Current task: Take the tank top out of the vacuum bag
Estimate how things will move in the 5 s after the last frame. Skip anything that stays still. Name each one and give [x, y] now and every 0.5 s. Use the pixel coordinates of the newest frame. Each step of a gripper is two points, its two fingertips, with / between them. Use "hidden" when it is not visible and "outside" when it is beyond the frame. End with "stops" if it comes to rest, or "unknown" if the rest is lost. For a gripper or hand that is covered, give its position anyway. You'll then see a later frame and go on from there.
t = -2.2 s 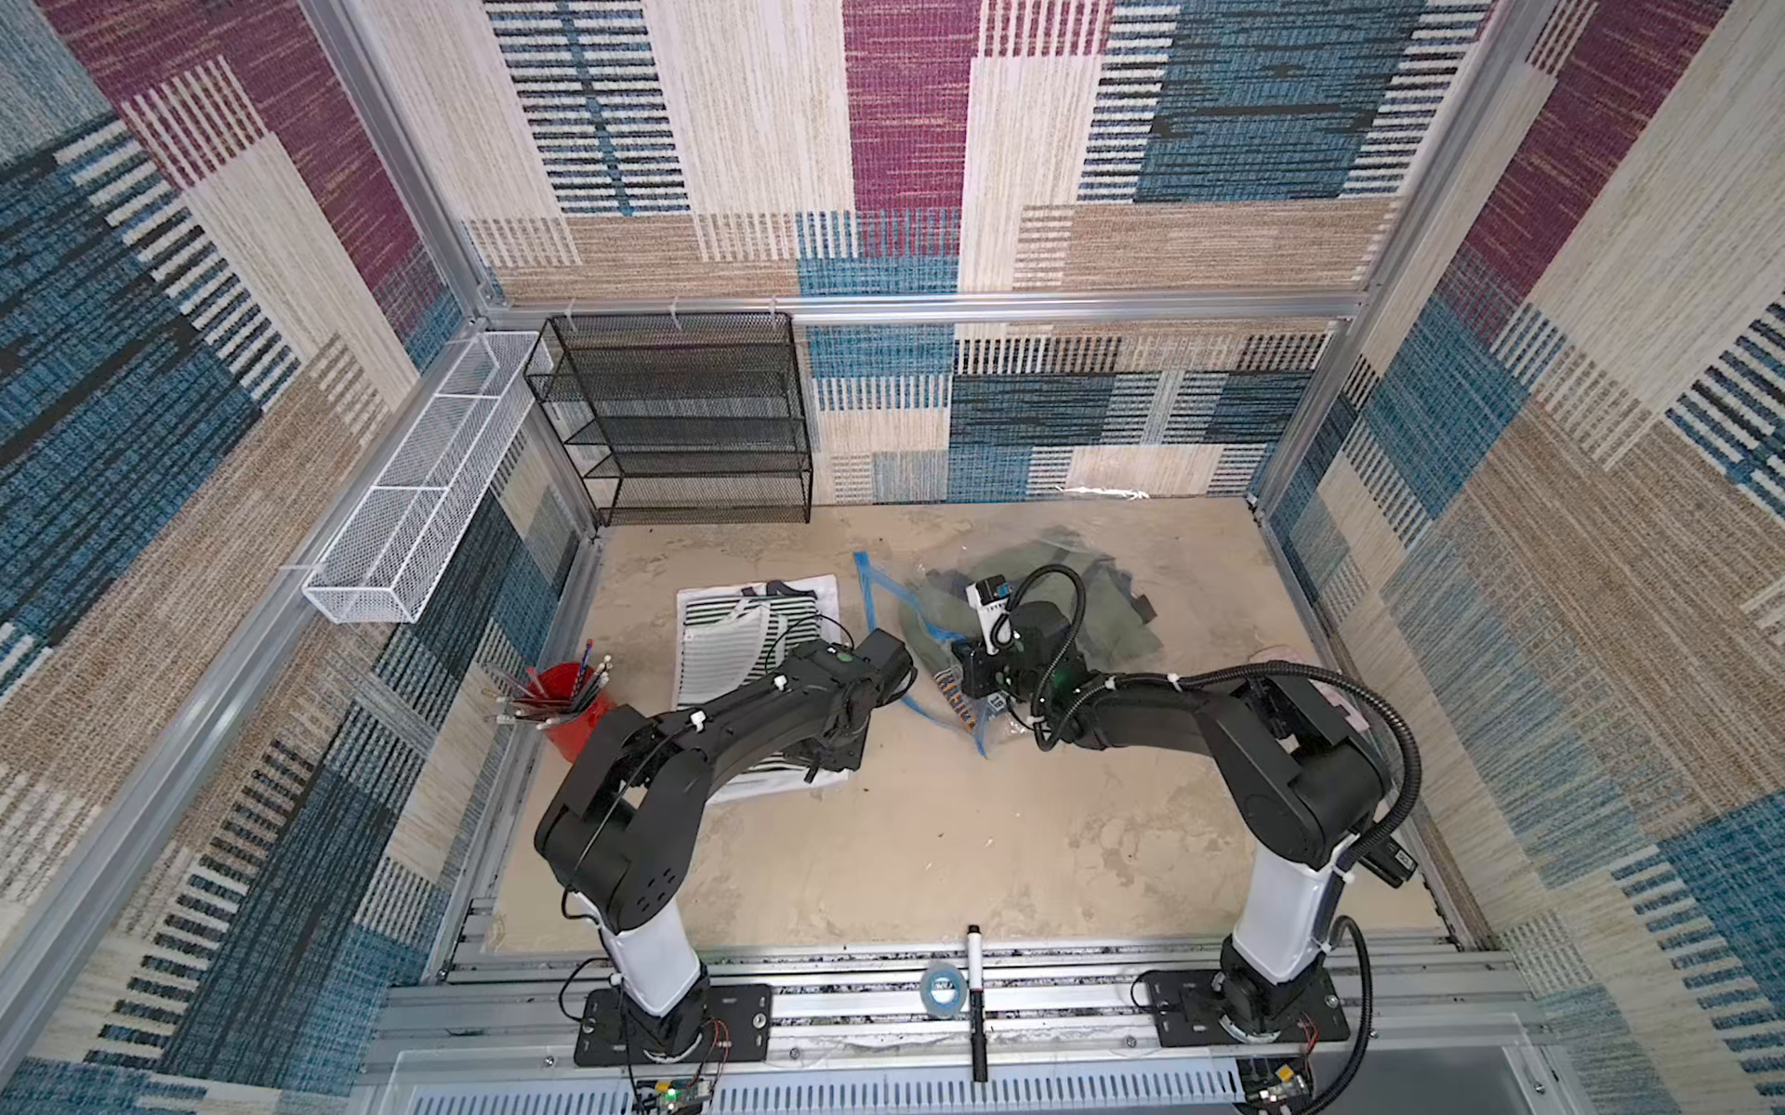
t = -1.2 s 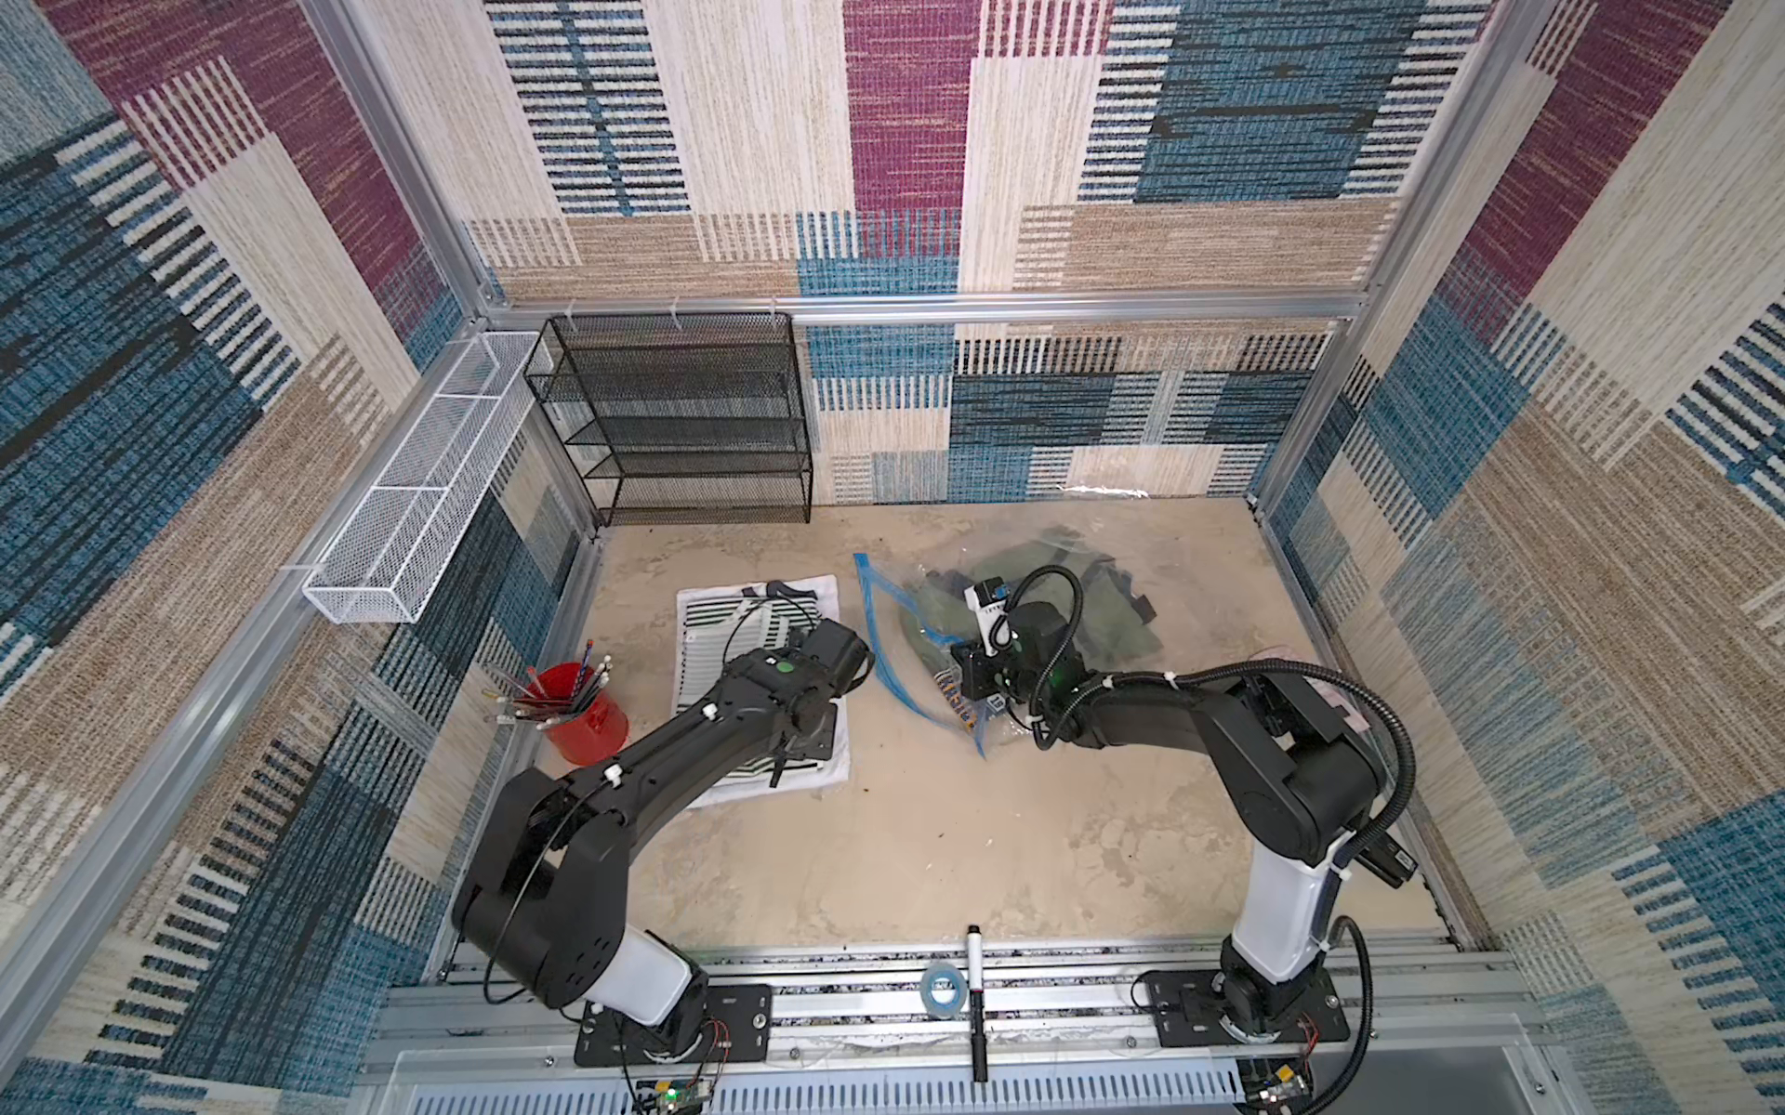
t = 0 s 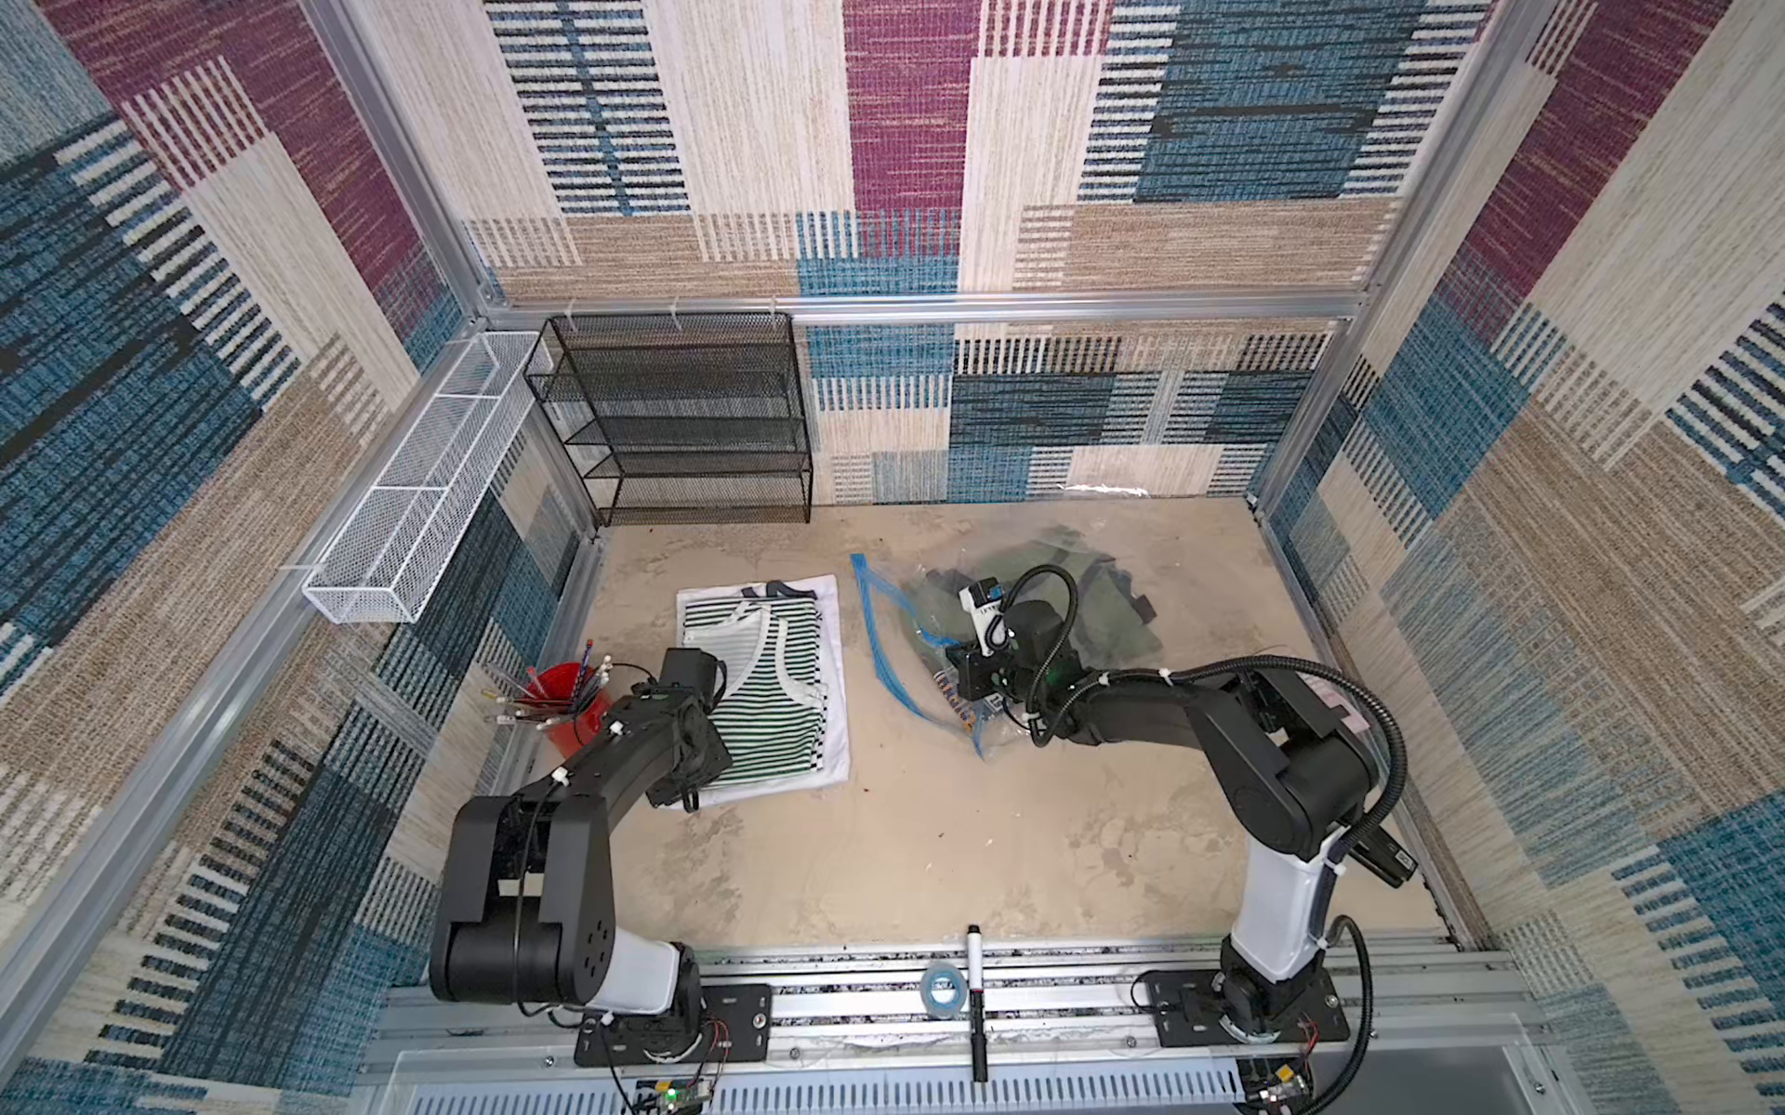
robot's left gripper: [681, 785]/[694, 778] [737, 743]/[743, 740] [812, 770]/[814, 769] [822, 681]/[832, 679] [811, 610]/[815, 608] [793, 574]/[797, 572] [724, 596]/[728, 593] [722, 599]/[726, 595] [768, 600]/[771, 597] [757, 587]/[759, 585] [785, 603]/[803, 596]

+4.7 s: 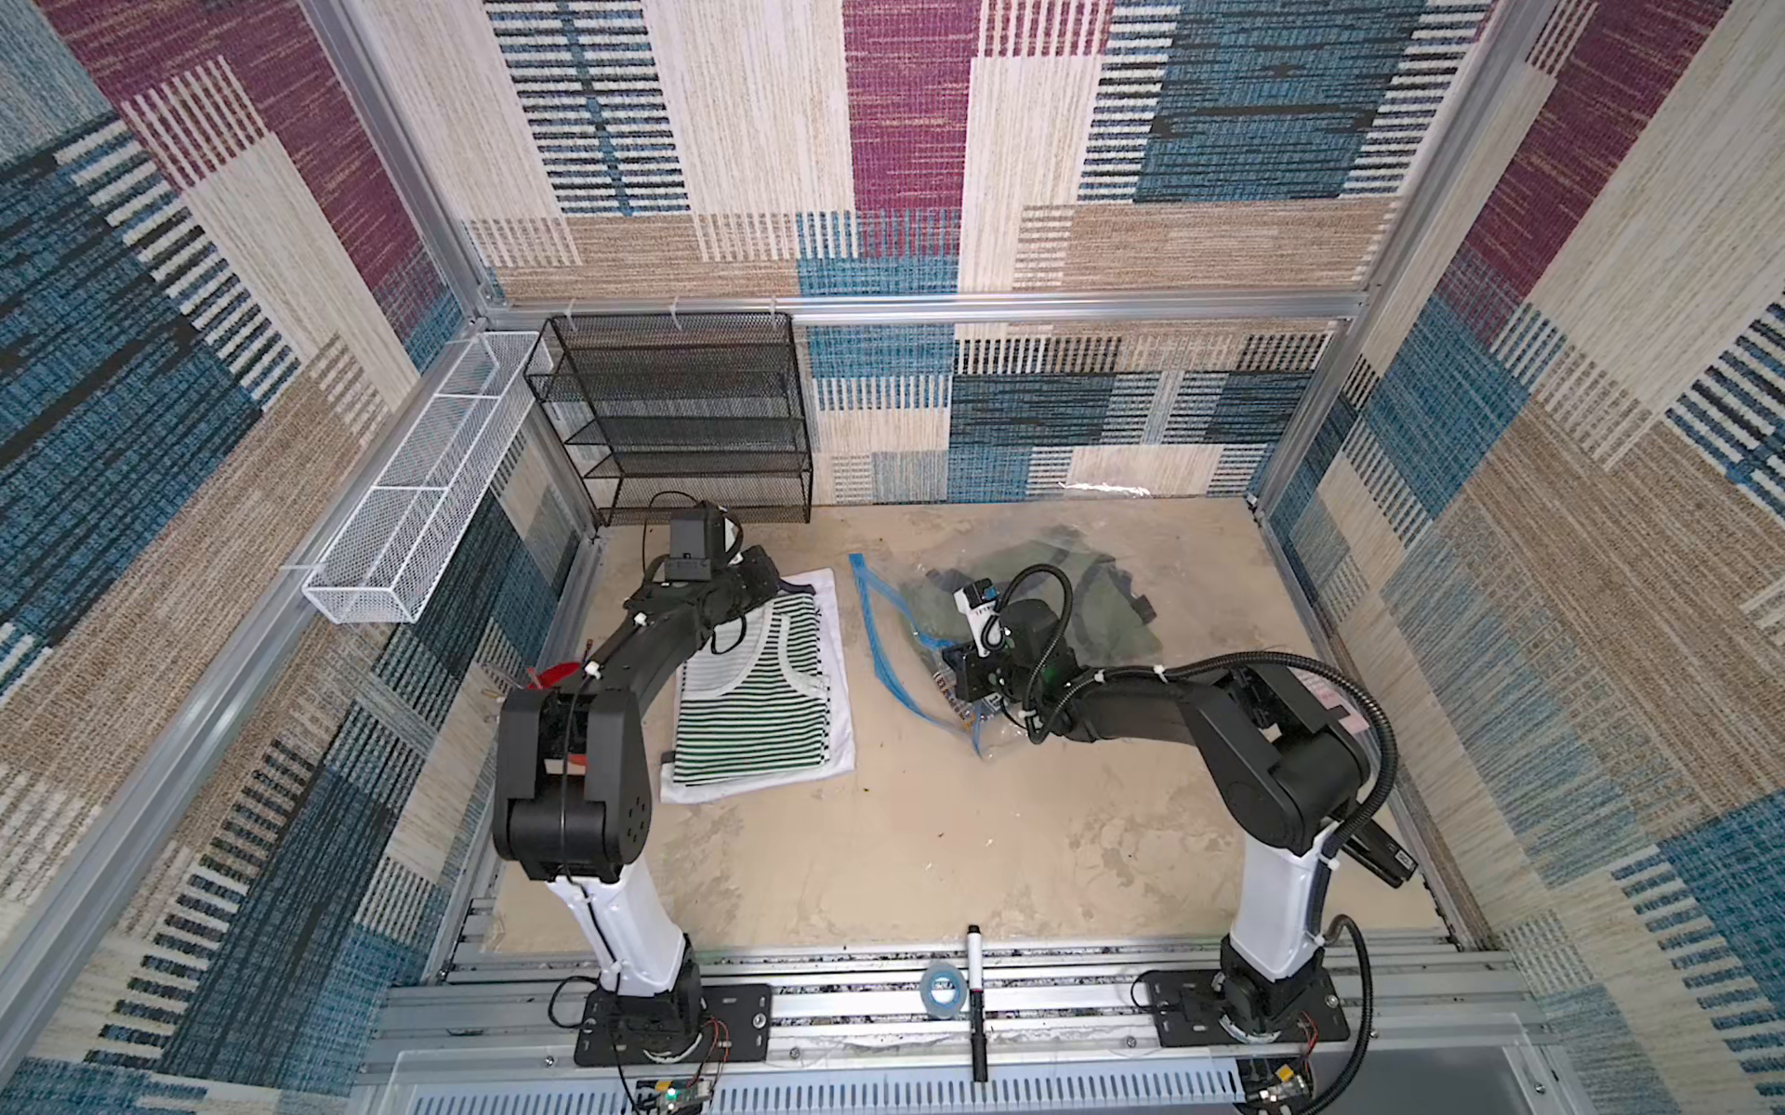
robot's left gripper: [772, 577]/[778, 574] [796, 639]/[849, 626] [849, 642]/[890, 628] [827, 660]/[853, 636] [877, 677]/[890, 662] [914, 656]/[931, 645] [966, 681]/[980, 672] [948, 698]/[962, 685] [948, 691]/[963, 677] [959, 674]/[959, 674] [964, 654]/[965, 654]
robot's right gripper: [944, 655]/[945, 654] [949, 654]/[951, 653] [956, 646]/[958, 645] [959, 643]/[961, 643] [967, 642]/[969, 641] [967, 643]/[969, 643] [969, 638]/[971, 638] [967, 643]/[969, 643] [965, 644]/[967, 643] [963, 645]/[964, 645] [991, 634]/[993, 633]

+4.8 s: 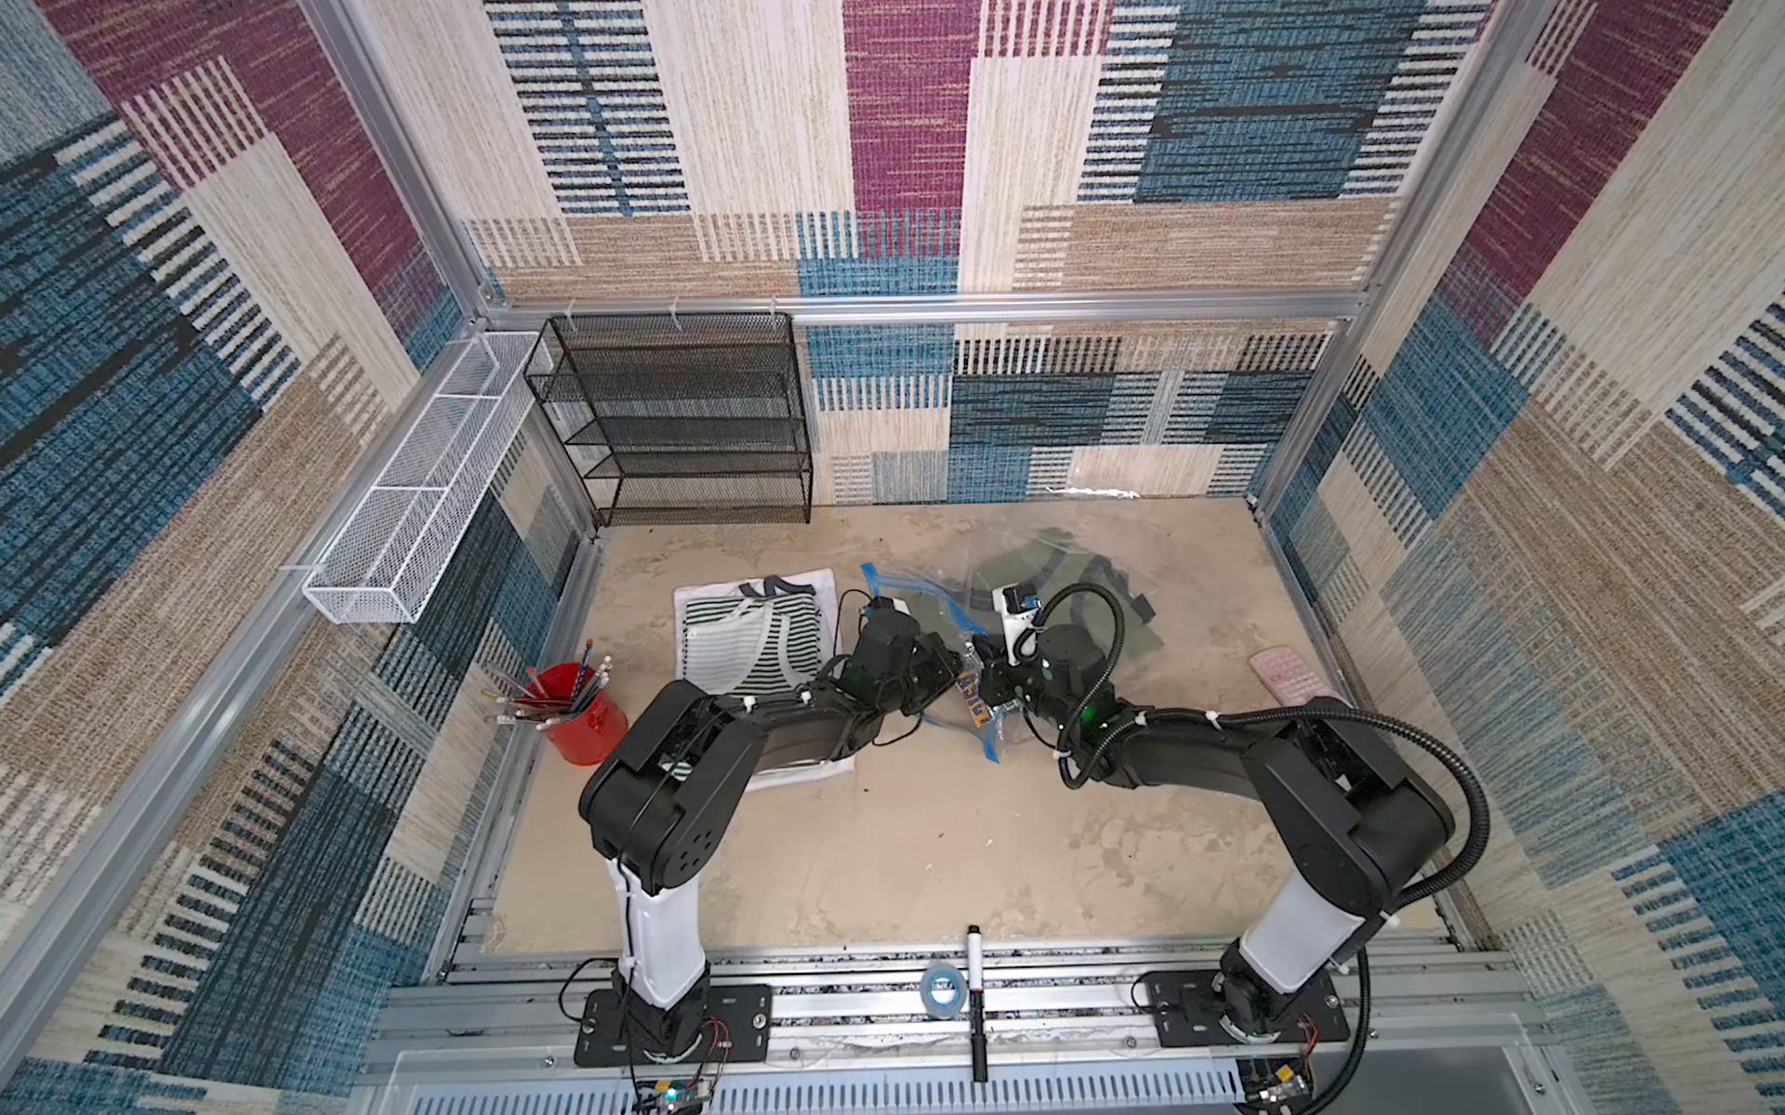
olive green printed tank top: [1021, 627] [997, 635] [969, 648] [953, 657] [951, 657] [952, 655] [952, 656] [949, 657] [934, 658] [910, 658] [887, 658]
robot's left gripper: [962, 660]/[963, 659] [962, 643]/[963, 642] [932, 677]/[934, 676] [909, 717]/[934, 699] [911, 719]/[931, 694] [932, 685]/[946, 666] [946, 655]/[948, 653] [934, 618]/[936, 616] [903, 599]/[906, 597] [878, 576]/[880, 574] [841, 551]/[844, 549]

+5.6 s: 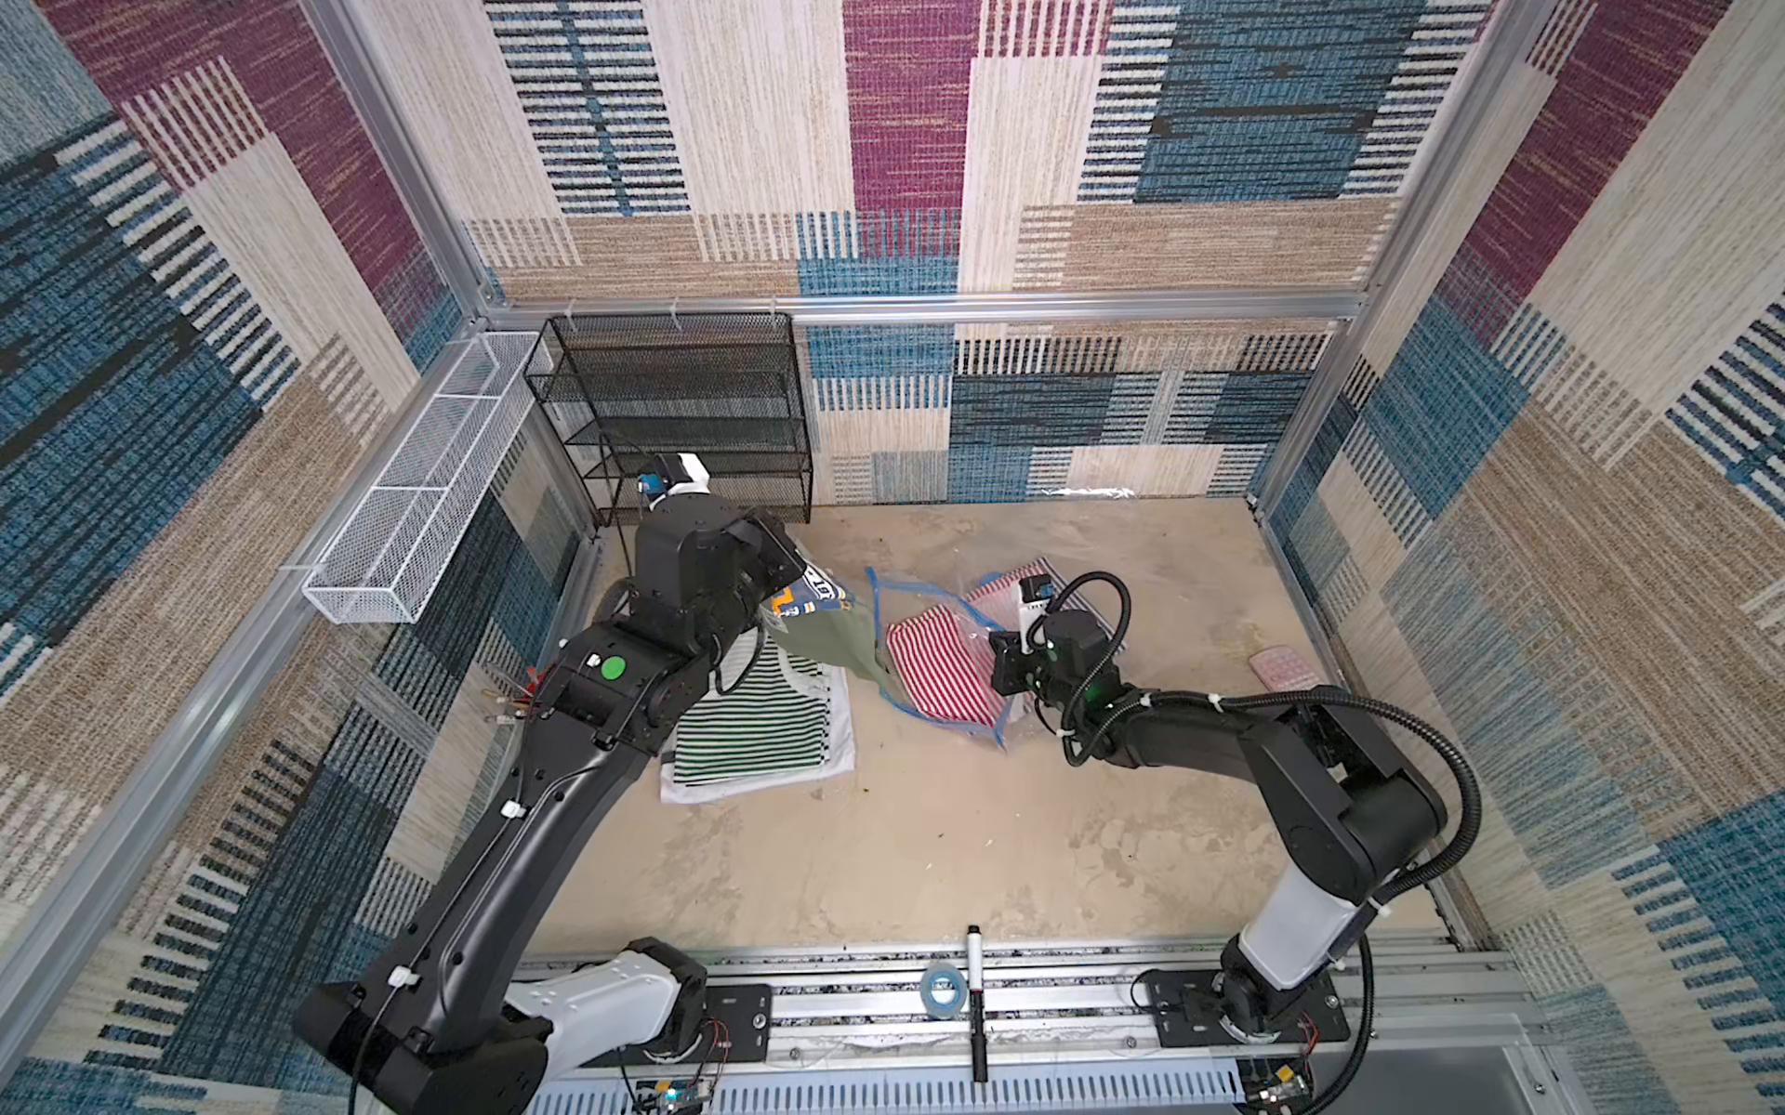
olive green printed tank top: [820, 624] [784, 585] [765, 558] [747, 531] [742, 524] [736, 555] [738, 575] [746, 597] [751, 635] [753, 661] [753, 661]
robot's left gripper: [774, 523]/[777, 521] [739, 482]/[742, 479] [727, 433]/[730, 431] [721, 433]/[724, 431] [716, 431]/[719, 429] [714, 486]/[717, 484] [701, 523]/[704, 521] [722, 575]/[724, 572] [759, 685]/[762, 682] [802, 745]/[822, 739] [710, 758]/[727, 751]

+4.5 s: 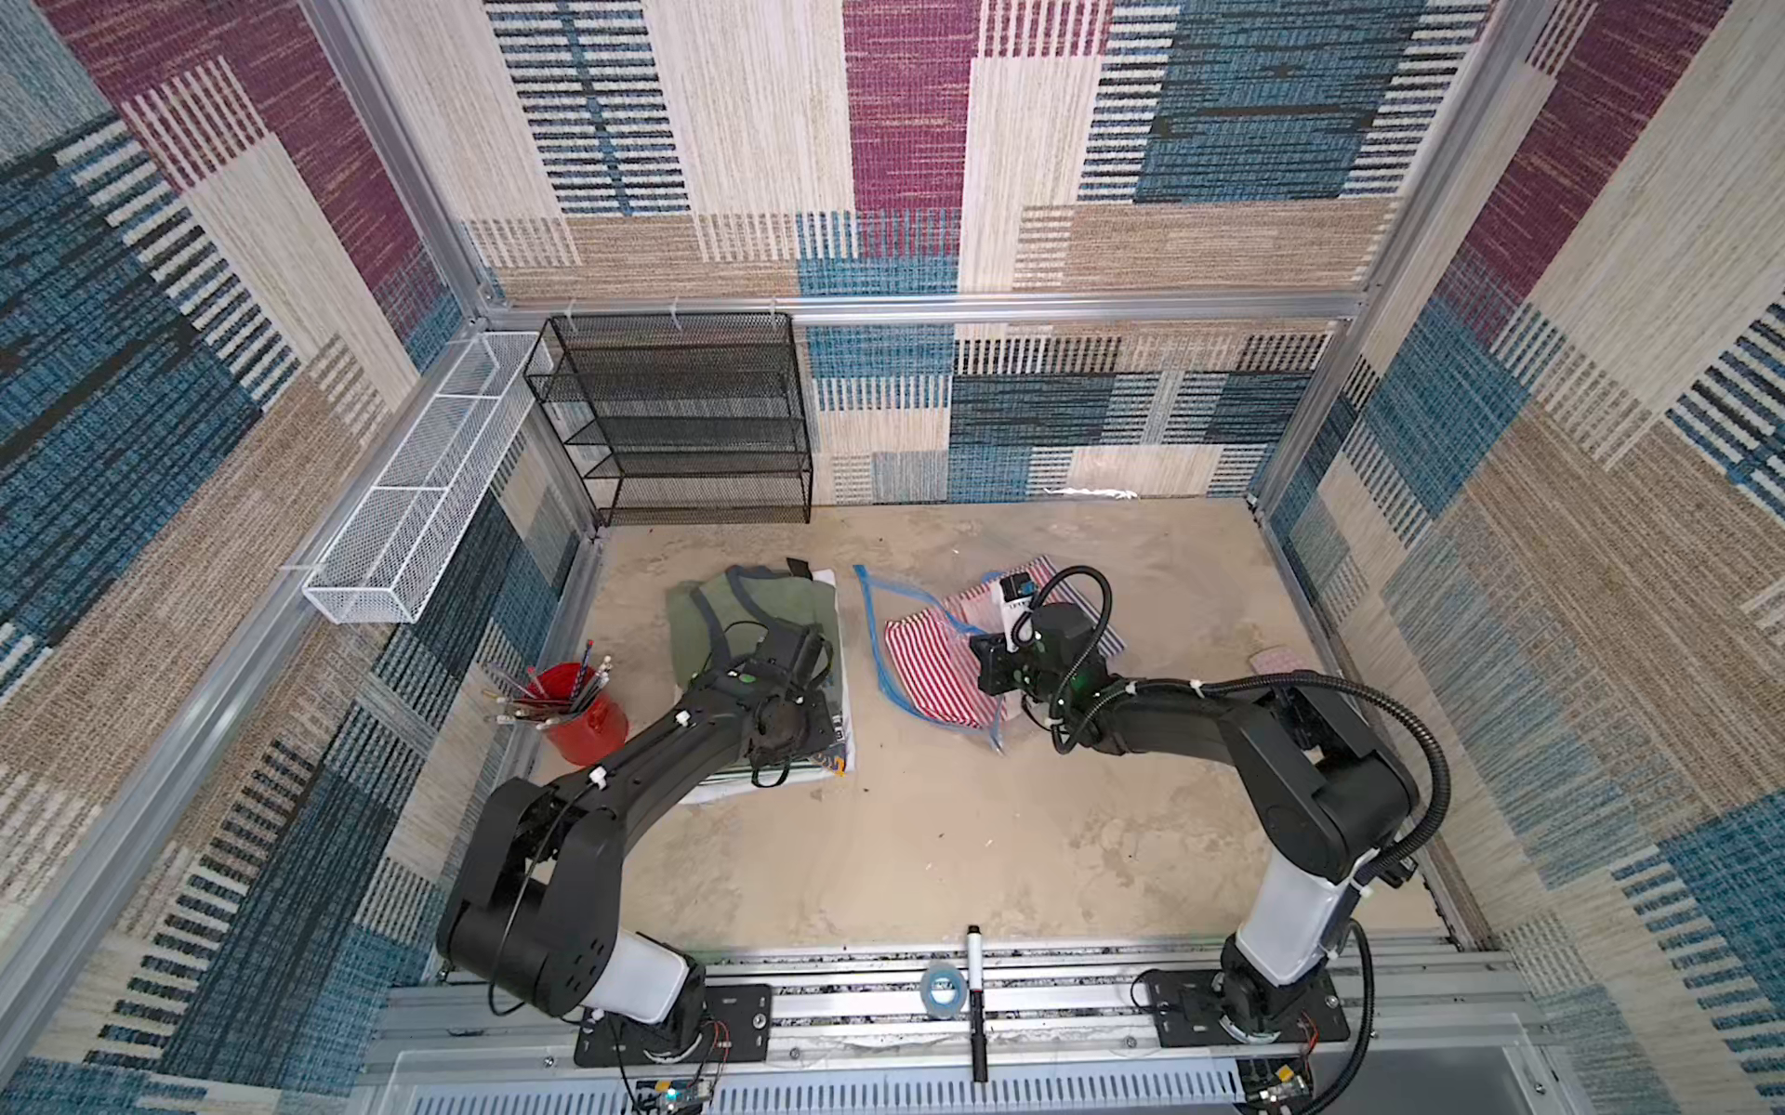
robot's left gripper: [802, 745]/[822, 739] [710, 757]/[727, 751] [694, 772]/[712, 763] [698, 766]/[720, 755] [718, 751]/[719, 751] [685, 722]/[685, 722] [660, 733]/[663, 733] [697, 696]/[718, 692] [800, 592]/[823, 591] [799, 590]/[818, 590] [798, 587]/[803, 587]

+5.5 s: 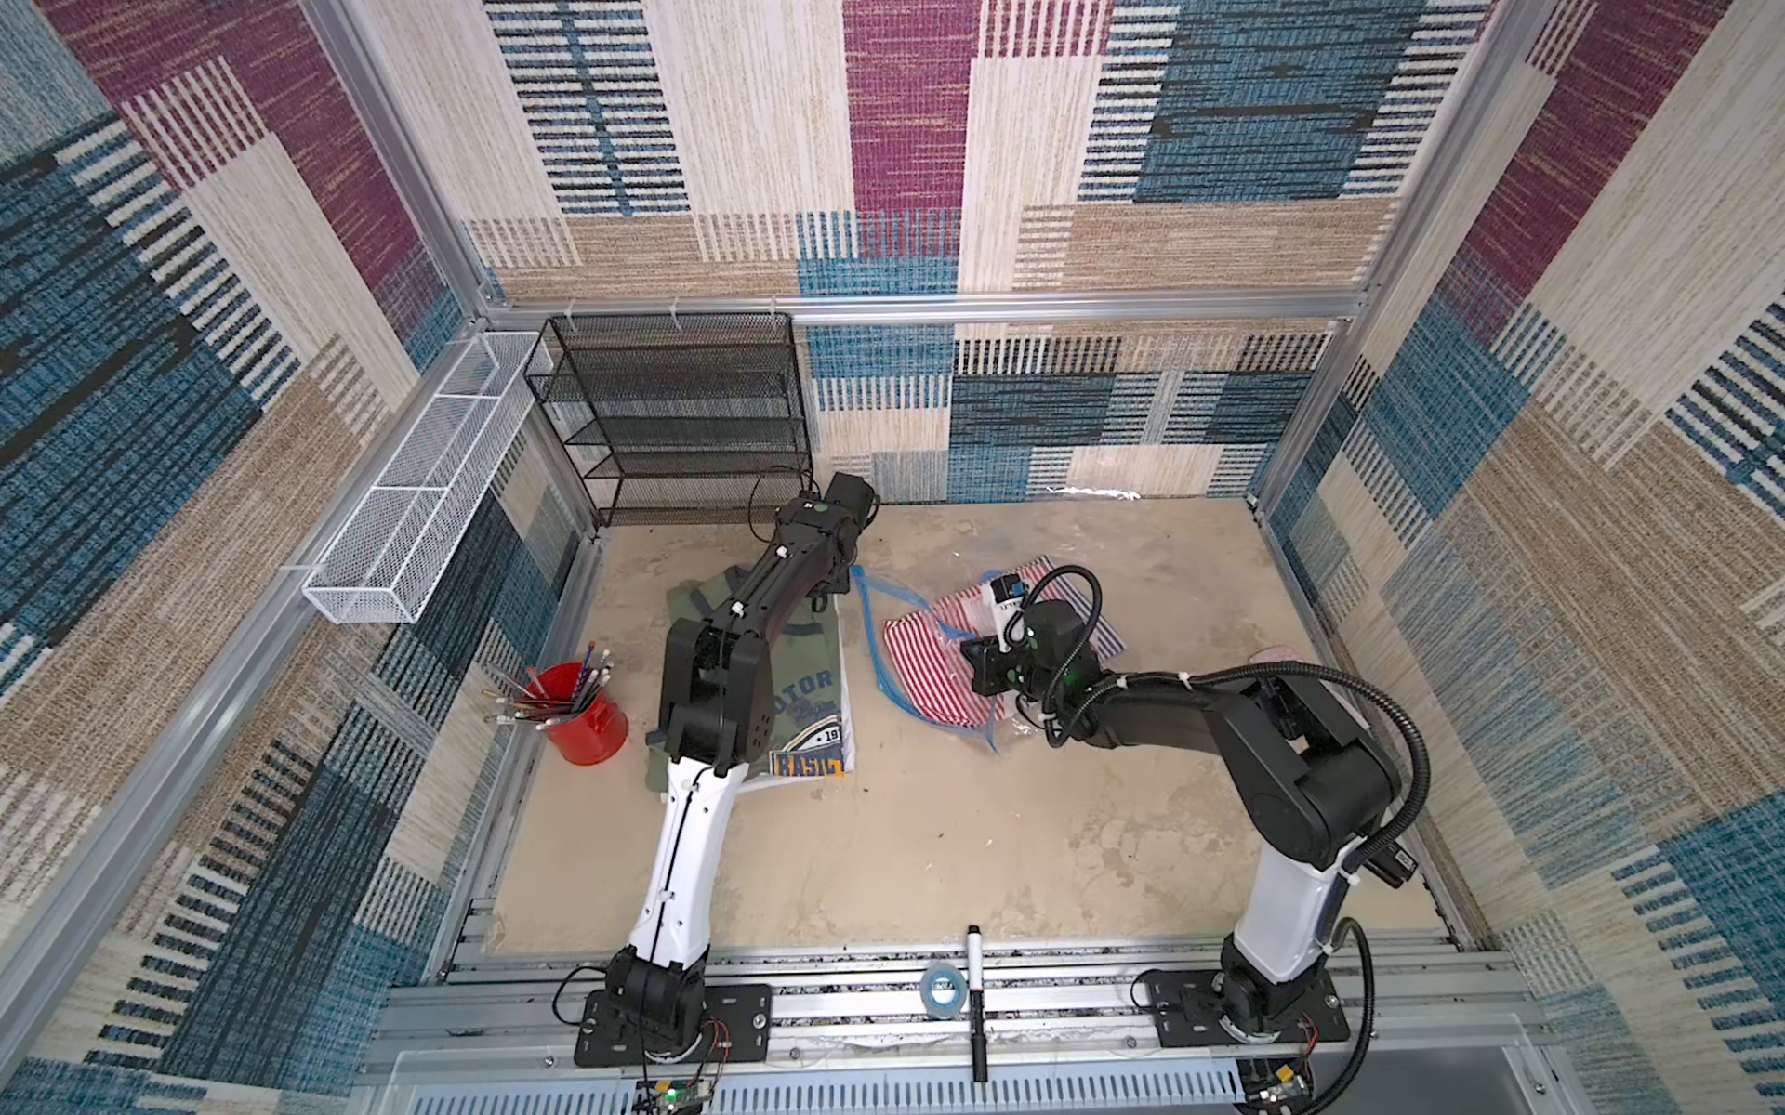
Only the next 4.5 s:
robot's left gripper: [798, 585]/[798, 585] [809, 573]/[810, 573] [829, 567]/[829, 567] [804, 632]/[826, 632] [817, 753]/[838, 758] [828, 752]/[851, 759] [827, 748]/[829, 749] [840, 734]/[842, 734] [794, 730]/[812, 729] [686, 770]/[701, 762]

